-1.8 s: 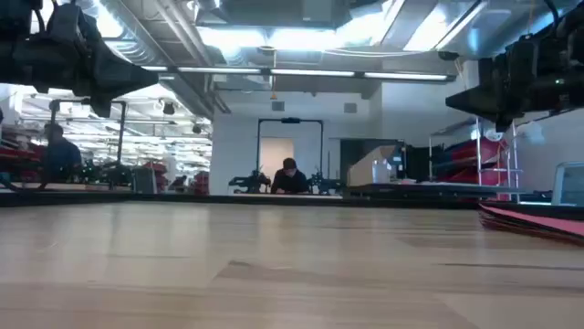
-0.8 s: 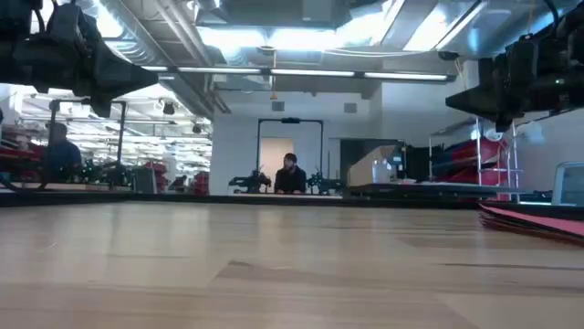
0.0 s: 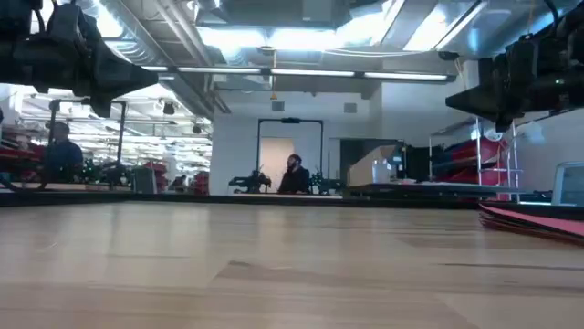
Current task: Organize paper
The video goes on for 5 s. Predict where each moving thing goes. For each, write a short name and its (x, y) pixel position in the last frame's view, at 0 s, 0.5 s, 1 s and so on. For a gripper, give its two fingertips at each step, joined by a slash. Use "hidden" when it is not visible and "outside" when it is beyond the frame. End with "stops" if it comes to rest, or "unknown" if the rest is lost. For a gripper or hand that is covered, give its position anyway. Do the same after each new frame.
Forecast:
right gripper: (445, 101)/(500, 133) (445, 101)/(500, 133) (445, 101)/(500, 133) (445, 101)/(500, 132) (446, 94)/(498, 129) (448, 84)/(484, 126) (438, 104)/(452, 119) (428, 123)/(420, 111) (454, 153)/(417, 131) (479, 189)/(428, 163) (480, 202)/(437, 177)

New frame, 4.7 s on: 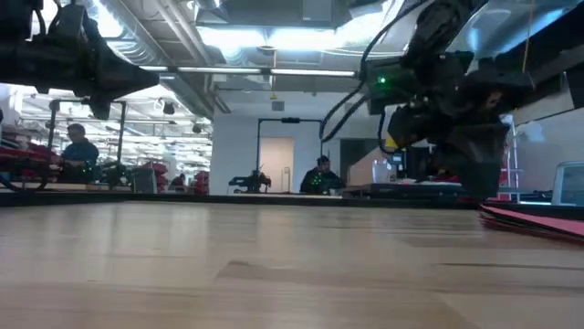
pink paper sheet: (551, 221) (549, 221) (548, 220) (547, 220) (547, 220) (547, 220) (547, 220) (547, 220) (547, 220) (546, 220) (501, 215)
left gripper: (160, 79)/(105, 120) (160, 79)/(105, 121) (160, 79)/(104, 122) (159, 77)/(104, 123) (155, 72)/(106, 122) stops
right gripper: (483, 203)/(432, 174) (478, 202)/(441, 180) (473, 201)/(450, 186) (459, 196)/(447, 188) (426, 181)/(406, 172) (457, 187)/(411, 164) (469, 202)/(439, 184) (467, 205)/(442, 189) (473, 206)/(448, 197) (481, 200)/(466, 198) (445, 188)/(439, 187)

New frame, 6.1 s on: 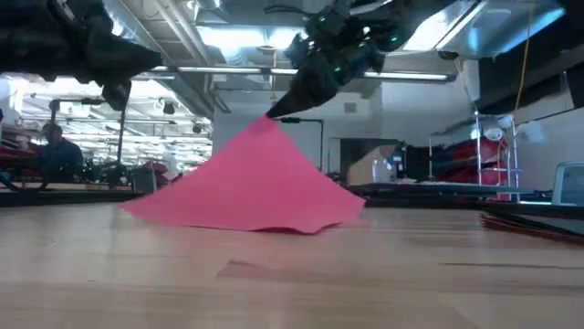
pink paper sheet: (253, 188) (237, 213) (228, 228) (228, 228) (227, 228) (217, 226) (188, 220) (157, 216) (144, 216) (139, 215) (130, 213)
left gripper: (162, 58)/(121, 111) (191, 121)/(174, 142) (212, 163)/(208, 164) (219, 174)/(214, 175) (225, 185)/(221, 187) (222, 207)/(216, 208) (193, 214)/(186, 216) (177, 188)/(171, 190) (176, 194)/(170, 196) (153, 207)/(146, 209) (113, 204)/(106, 205)
right gripper: (266, 115)/(269, 118) (243, 119)/(248, 122) (248, 120)/(252, 124) (292, 117)/(297, 122) (337, 114)/(341, 119) (358, 117)/(362, 122) (360, 118)/(364, 123) stops

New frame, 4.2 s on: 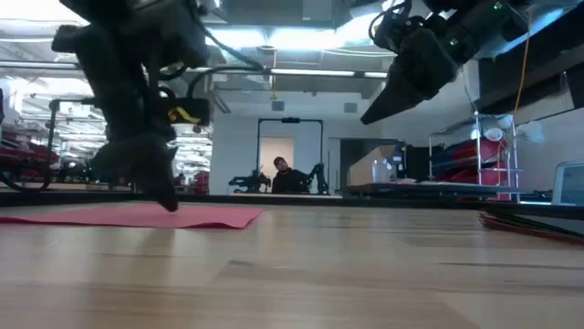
pink paper sheet: (144, 216) (135, 214) (126, 213) (117, 211) (117, 211) (120, 211) (126, 209) (136, 209) (145, 208) (153, 207) (153, 207)
left gripper: (176, 209)/(171, 211) (137, 206)/(130, 207) (98, 203)/(90, 204) (58, 200)/(49, 200) (11, 220)/(3, 221) (47, 218)/(34, 219) (63, 216)/(53, 217) (126, 199)/(118, 200) (189, 182)/(183, 184) (245, 174)/(240, 176) (255, 199)/(250, 201)

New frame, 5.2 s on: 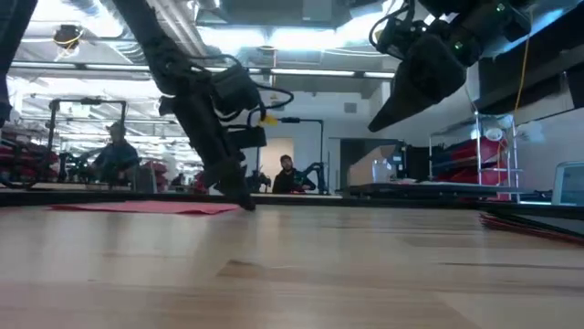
pink paper sheet: (153, 207) (143, 207) (137, 206) (130, 206) stops
left gripper: (255, 208)/(250, 210) (234, 207)/(228, 209) (225, 205)/(220, 207) (217, 203)/(212, 204) (209, 200)/(203, 201) (204, 199)/(198, 200) (203, 196)/(197, 197) (246, 168)/(234, 174) (278, 123)/(233, 148) (274, 116)/(232, 149) (273, 118)/(230, 151)
right gripper: (368, 127)/(372, 133) (368, 127)/(372, 133) (368, 128)/(373, 133) (369, 129)/(374, 134) (370, 130)/(374, 134) (369, 129)/(373, 134) (418, 148)/(401, 122) (478, 172)/(434, 135) (488, 190)/(445, 144) (493, 210)/(460, 163) (492, 219)/(459, 173)

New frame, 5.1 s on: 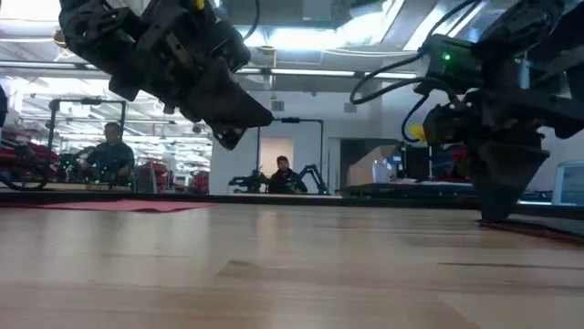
gray paper sheet: (558, 224) (548, 224) (543, 225) (544, 224) (517, 225) (491, 226) (480, 227) (480, 227) (480, 227) (476, 225) (459, 220)
left gripper: (273, 119)/(230, 151) (273, 122)/(229, 152) (273, 125)/(228, 153) (275, 127)/(227, 153) (281, 120)/(233, 146) (288, 113)/(239, 140) (327, 130)/(298, 148) (382, 163)/(377, 169) (400, 197)/(393, 202) (382, 214)/(376, 218) (358, 213)/(352, 218)
right gripper: (492, 221)/(459, 175) (472, 221)/(456, 201) (458, 216)/(452, 212) (452, 205)/(445, 200) (420, 199)/(415, 195) (389, 193)/(384, 190) (389, 153)/(384, 150) (405, 101)/(400, 98) (408, 96)/(403, 92) stops

